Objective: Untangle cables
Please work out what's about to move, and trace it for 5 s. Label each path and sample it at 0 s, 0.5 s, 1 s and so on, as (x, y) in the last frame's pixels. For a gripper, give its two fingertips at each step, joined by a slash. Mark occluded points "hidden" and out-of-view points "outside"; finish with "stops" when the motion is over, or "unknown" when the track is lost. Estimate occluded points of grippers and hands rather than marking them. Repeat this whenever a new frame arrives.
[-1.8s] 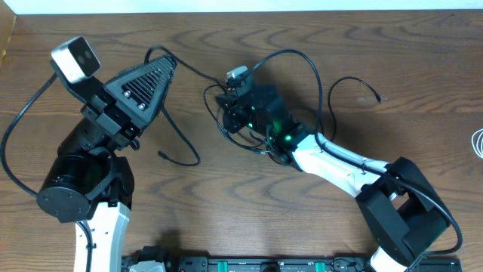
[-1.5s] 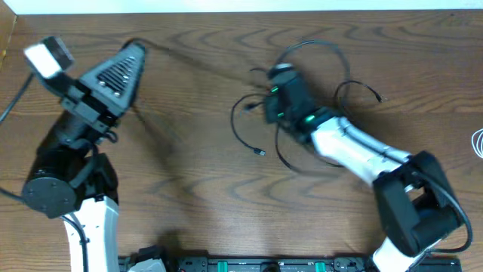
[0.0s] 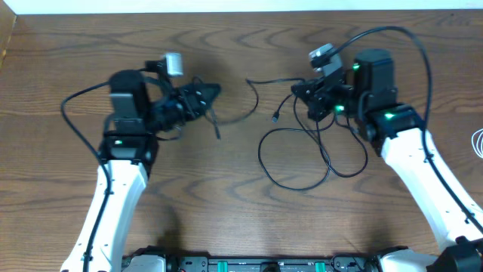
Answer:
long black cable: (279, 134) (281, 143) (283, 151) (285, 156) (280, 152) (275, 147) stops
short black cable: (344, 125) (347, 122) (349, 119) (350, 116) (349, 114) (343, 112) (338, 110) stops
robot's left gripper: (217, 88)/(220, 88) (232, 101)/(250, 101) (241, 99)/(262, 99) (256, 114)/(261, 88) (236, 122)/(237, 94) (211, 118)/(223, 98) (211, 150)/(232, 138) (205, 160)/(227, 144) (197, 160)/(214, 138) stops
robot's right gripper: (293, 89)/(293, 89) (283, 90)/(283, 90) (289, 95)/(289, 95) (308, 84)/(308, 84) (305, 74)/(305, 74) (258, 50)/(258, 50) (263, 75)/(286, 63) (305, 99)/(339, 97) (302, 136)/(322, 135) (303, 136)/(317, 135) (334, 102)/(334, 102)

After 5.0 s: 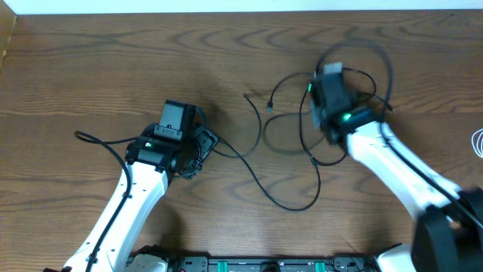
long black cable: (275, 145) (270, 118) (275, 135) (273, 141) (272, 141) (272, 141) (277, 145) stops
robot's left gripper: (196, 161)/(213, 139) (196, 161)/(213, 139) (195, 161)/(212, 139) (195, 161)/(212, 138) (194, 160)/(211, 138) (194, 161)/(211, 138) (194, 160)/(211, 138) (193, 161)/(210, 139) (169, 173)/(184, 148) stops
robot's right gripper: (334, 102)/(334, 102) outside (247, 90)/(252, 86) (285, 75)/(320, 71) (297, 92)/(315, 94) (306, 93)/(310, 94) (344, 98)/(344, 98) (304, 46)/(304, 46) (278, 99)/(296, 100) (298, 97)/(319, 102) (301, 102)/(316, 107)

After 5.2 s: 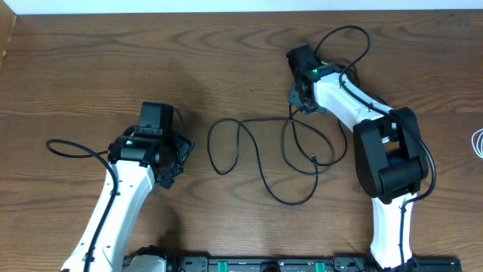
long black cable: (275, 147) (269, 141) (252, 150) stops
short black cable: (334, 104) (333, 105) (332, 105) (332, 105) (332, 105) (337, 107) (343, 102) (349, 97) (355, 95) (355, 95) (356, 90)
robot's left gripper: (169, 173)/(184, 148) (164, 173)/(180, 148) (144, 180)/(157, 153) (147, 180)/(160, 154) stops
robot's right gripper: (308, 101)/(308, 102) (275, 88)/(275, 88) (236, 132)/(246, 130) (272, 97)/(304, 96) (281, 113)/(301, 112) (301, 113)/(301, 113) (387, 31)/(387, 31) (351, 71)/(384, 84) (324, 80)/(353, 99) (326, 69)/(351, 90) (344, 76)/(352, 84)

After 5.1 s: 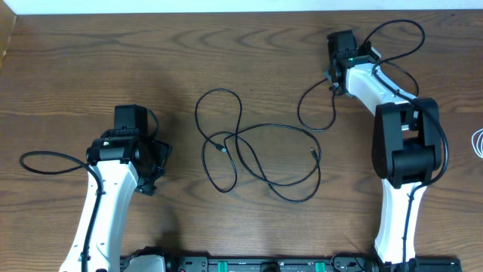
short black cable: (356, 89) (397, 70) (423, 79) (423, 79) (427, 79) (438, 70) (450, 60) (460, 44) (478, 59) (470, 58) (469, 57)
robot's left gripper: (148, 182)/(160, 155) (148, 182)/(160, 155) (148, 182)/(160, 155) (148, 183)/(160, 156) (148, 183)/(160, 156) (148, 183)/(160, 156) (148, 183)/(160, 156) (148, 183)/(160, 156) (149, 183)/(160, 156) (148, 183)/(159, 156) (130, 189)/(139, 161)
robot's right gripper: (348, 79)/(348, 79) (414, 63)/(414, 63) (459, 65)/(471, 73) (408, 57)/(437, 67) (379, 92)/(408, 93) (398, 102)/(399, 102) (431, 49)/(431, 49) outside outside (442, 38)/(472, 57) (293, 103)/(321, 104)

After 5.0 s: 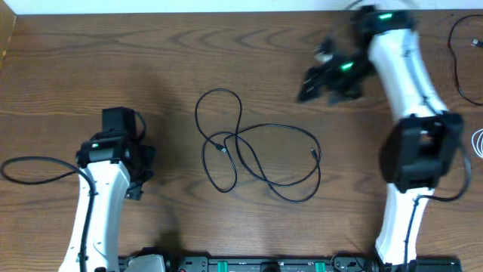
long black cable: (254, 147) (254, 149) (254, 153) (257, 151) (291, 117) (368, 80) (385, 79) stops
robot's left gripper: (130, 189)/(139, 161) (117, 195)/(124, 166) (116, 196)/(124, 167) (116, 196)/(124, 167) (116, 197)/(124, 168) (116, 197)/(124, 168) (123, 193)/(131, 164) (152, 160)/(171, 137) (151, 161)/(177, 134) stops
robot's right gripper: (293, 103)/(321, 104) (223, 138)/(247, 118) (228, 154)/(250, 133) (245, 150)/(245, 150) (297, 94)/(297, 94) (385, 55)/(385, 55) (373, 24)/(411, 19) outside (466, 59)/outside (432, 146)/outside (408, 181)/(472, 182)

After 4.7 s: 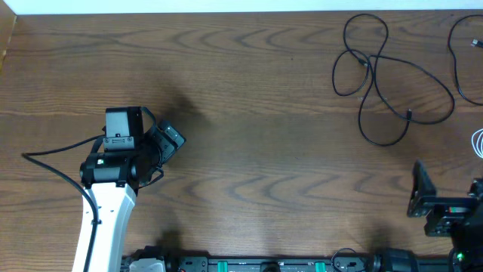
robot's left gripper: (151, 161)/(177, 134) (151, 161)/(177, 134) (151, 161)/(177, 134) (151, 161)/(177, 134) (151, 161)/(177, 134) (151, 161)/(177, 134) (151, 161)/(177, 134) (149, 162)/(177, 135) (123, 184)/(156, 164) (128, 159)/(167, 154) (141, 155)/(180, 155)
robot's right gripper: (415, 164)/(481, 165) (408, 199)/(473, 199) (406, 201)/(472, 202) (391, 166)/(447, 166) (377, 147)/(423, 148) (373, 150)/(415, 153) stops

